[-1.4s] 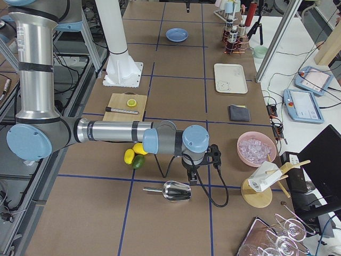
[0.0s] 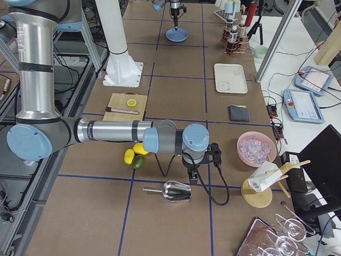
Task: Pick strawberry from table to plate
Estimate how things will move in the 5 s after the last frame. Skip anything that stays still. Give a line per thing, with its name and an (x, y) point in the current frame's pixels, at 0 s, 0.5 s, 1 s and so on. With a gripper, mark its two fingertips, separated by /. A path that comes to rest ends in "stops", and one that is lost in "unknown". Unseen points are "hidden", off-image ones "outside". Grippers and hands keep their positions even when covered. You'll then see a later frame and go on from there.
blue plate: (177, 35) (177, 35) (177, 34) (177, 34) (185, 43) (187, 58) (181, 70) (178, 74) stops
robot's left gripper: (175, 28)/(175, 31) (175, 30)/(175, 31) (175, 31)/(175, 31) (174, 29)/(174, 29) (186, 36)/(186, 36) (183, 54)/(183, 55) (176, 66)/(176, 66) (174, 67)/(175, 67) (175, 61)/(178, 64) (179, 49)/(182, 53) (187, 38)/(190, 42)
robot's right gripper: (189, 160)/(191, 179) (189, 159)/(192, 179) (189, 159)/(192, 178) (191, 153)/(195, 172) (193, 143)/(197, 162) (194, 131)/(195, 148) (194, 120)/(194, 136) (195, 116)/(194, 132) (193, 116)/(192, 132) (187, 118)/(186, 133) (180, 124)/(179, 138)

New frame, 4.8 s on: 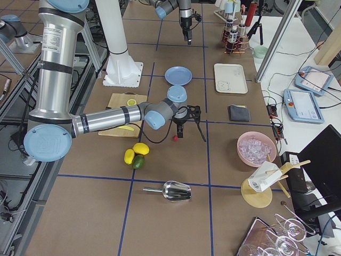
red strawberry: (175, 138) hidden hidden hidden (175, 137) (178, 130) (183, 112) (188, 87) (188, 75) (185, 76) (181, 76)
robot's left gripper: (185, 42)/(188, 46) (189, 34)/(192, 38) (190, 33)/(193, 37) (190, 33)/(193, 37) (190, 33)/(193, 37) (191, 32)/(194, 36) (197, 25)/(199, 30) (202, 16)/(202, 22) (208, 4)/(206, 11) outside/(207, 4) outside/(207, 4)
robot's right gripper: (182, 122)/(181, 136) (177, 128)/(177, 141) (176, 130)/(176, 143) (176, 131)/(176, 142) (176, 135)/(176, 140) (177, 130)/(177, 134) (188, 105)/(188, 109) (193, 77)/(192, 81) (188, 73)/(188, 76) (182, 73)/(182, 76) (179, 74)/(179, 77)

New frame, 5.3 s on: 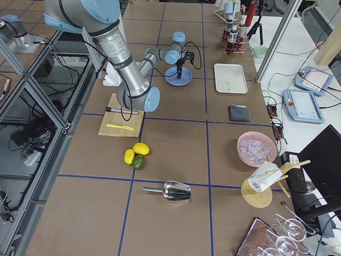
robot's left gripper: outside/(206, 3) outside/(204, 3) outside outside stops
robot's right gripper: (180, 73)/(179, 77) (184, 65)/(184, 74) (194, 63)/(195, 73) (205, 83)/(208, 95) (200, 117)/(205, 131) (190, 152)/(195, 169) (188, 166)/(192, 185) (186, 170)/(189, 190) (187, 170)/(189, 189) stops

